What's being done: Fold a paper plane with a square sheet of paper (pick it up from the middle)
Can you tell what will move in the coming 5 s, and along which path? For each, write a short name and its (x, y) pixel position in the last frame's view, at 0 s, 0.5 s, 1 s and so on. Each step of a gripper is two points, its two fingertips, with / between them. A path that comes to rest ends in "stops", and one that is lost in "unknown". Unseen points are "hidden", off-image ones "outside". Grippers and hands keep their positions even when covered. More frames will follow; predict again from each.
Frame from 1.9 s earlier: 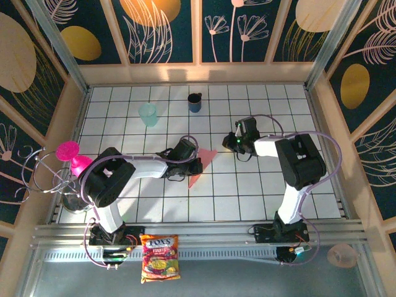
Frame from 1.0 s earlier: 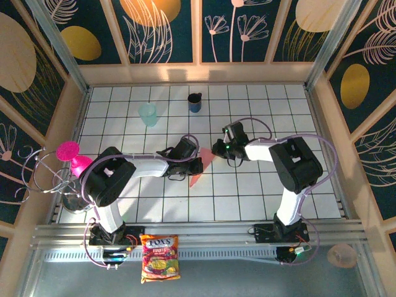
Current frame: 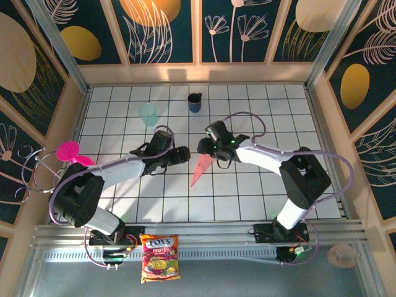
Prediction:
pink paper plane: (205, 161) (205, 161) (205, 161) (205, 163) (207, 160) (195, 150) (191, 163) (193, 164) (195, 164) (196, 163) (195, 160)
robot's left gripper: (173, 157)/(187, 154) (162, 164)/(180, 159) (163, 160)/(182, 155) (163, 160)/(182, 156) (163, 158)/(181, 153) (161, 154)/(177, 147) (173, 159)/(181, 155) (179, 163)/(184, 160) (179, 165)/(185, 162) (184, 165)/(186, 164) (180, 157)/(180, 157)
robot's right gripper: (202, 148)/(216, 152) (200, 152)/(213, 155) (207, 157)/(217, 160) (210, 162)/(216, 164) (213, 155)/(214, 155) (201, 145)/(201, 145) (197, 157)/(197, 158) (200, 159)/(201, 159) (201, 159)/(201, 159) (201, 159)/(201, 159) (207, 154)/(207, 154)

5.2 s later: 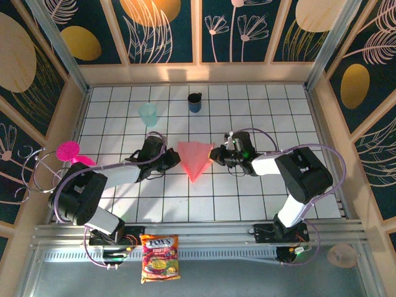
pink paper plane: (195, 158) (195, 162) (195, 161) (195, 161) (195, 161) (194, 161) (194, 161) (201, 159) (209, 156) (215, 151) (217, 144)
robot's left gripper: (179, 158)/(179, 158) (181, 161)/(181, 161) (182, 161)/(182, 160) (182, 160)/(182, 160) (182, 160)/(182, 160) (182, 159)/(183, 158) (182, 159)/(182, 159) (174, 159)/(182, 154) (166, 159)/(178, 153) stops
robot's right gripper: (208, 155)/(208, 155) (206, 157)/(211, 160) (197, 156)/(205, 160) (189, 161)/(199, 164) (189, 164)/(202, 167) (186, 166)/(199, 169) (189, 168)/(197, 170) (196, 167)/(198, 167) (214, 161)/(215, 161) stops

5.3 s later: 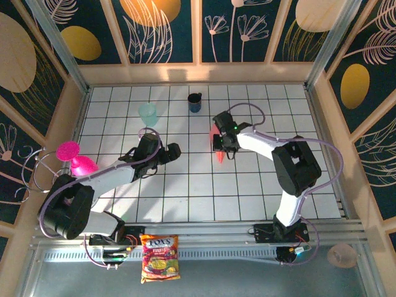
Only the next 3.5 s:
pink paper plane: (219, 140) (224, 114) (221, 120) (223, 119) stops
robot's left gripper: (158, 157)/(176, 150) (155, 156)/(173, 150) (155, 157)/(174, 151) (155, 158)/(174, 151) (154, 154)/(173, 148) (130, 128)/(152, 120) (102, 131)/(124, 124) (103, 138)/(124, 132)
robot's right gripper: (219, 147)/(220, 147) (224, 123)/(225, 123) (220, 127)/(224, 127) (220, 127)/(227, 127) (219, 124)/(229, 125) (254, 104)/(271, 111) (286, 130)/(303, 141) (275, 135)/(294, 141)

